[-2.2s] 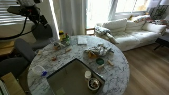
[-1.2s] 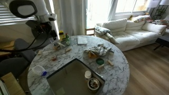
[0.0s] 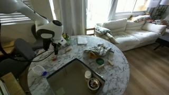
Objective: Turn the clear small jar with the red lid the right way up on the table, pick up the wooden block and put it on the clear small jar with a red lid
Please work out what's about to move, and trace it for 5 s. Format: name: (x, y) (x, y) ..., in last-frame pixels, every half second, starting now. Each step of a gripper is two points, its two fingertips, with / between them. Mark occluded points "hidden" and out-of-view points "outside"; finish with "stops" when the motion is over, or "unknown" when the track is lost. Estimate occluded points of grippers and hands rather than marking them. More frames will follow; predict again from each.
small clear jar with red lid: (54, 58) (54, 58) (54, 58) (54, 58) (54, 58) (56, 59) (58, 59) (60, 60) stops
gripper: (56, 55)/(55, 48) (50, 57)/(51, 51) (49, 59)/(53, 53) (50, 60)/(54, 55) (52, 60)/(54, 57) (55, 59)/(58, 57) (56, 59)/(59, 57) (58, 61)/(61, 59) (58, 61)/(61, 58) (59, 60)/(64, 56) (61, 61)/(65, 55)

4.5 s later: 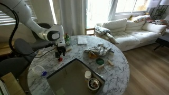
gripper: (59, 60)/(64, 56) (61, 61)/(65, 55) (61, 60)/(65, 54) (59, 63)/(64, 57) (60, 62)/(62, 59) (60, 60)/(61, 60) (58, 62)/(62, 59) (57, 61)/(64, 57) (59, 59)/(62, 57) (58, 59)/(62, 57) (56, 59)/(64, 56)

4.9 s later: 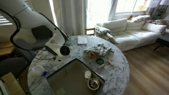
small clear jar with red lid: hidden hidden hidden (58, 56) (58, 57) (58, 57) (62, 56) stops
gripper: (56, 59)/(64, 56) (54, 58)/(61, 56) (57, 58)/(61, 56) (57, 57)/(62, 55) (55, 58)/(59, 56) (57, 60)/(61, 58) (62, 57)/(64, 55) (64, 56)/(65, 54) (64, 56)/(65, 53) (63, 53)/(64, 49) (64, 53)/(65, 49)

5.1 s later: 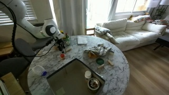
wooden block: (68, 50) (68, 50) (68, 50) (68, 50) (68, 50) (69, 50) (70, 50) (70, 49) (66, 48) (60, 50) (60, 52)
gripper: (64, 53)/(65, 49) (66, 51)/(65, 48) (69, 51)/(66, 48) (71, 51)/(67, 48) (71, 52)/(67, 49) (70, 52)/(67, 49) (69, 52)/(68, 51) (70, 51)/(69, 50) (64, 50)/(62, 49) (59, 52)/(58, 51) (59, 54)/(57, 53)

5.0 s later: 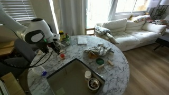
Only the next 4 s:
gripper: (59, 54)/(57, 53) (60, 55)/(59, 53) (60, 55)/(59, 54) (61, 55)/(59, 54) (60, 56)/(59, 55) (62, 57)/(58, 54) (61, 56)/(57, 52) (60, 53)/(55, 50) (60, 45)/(54, 42)

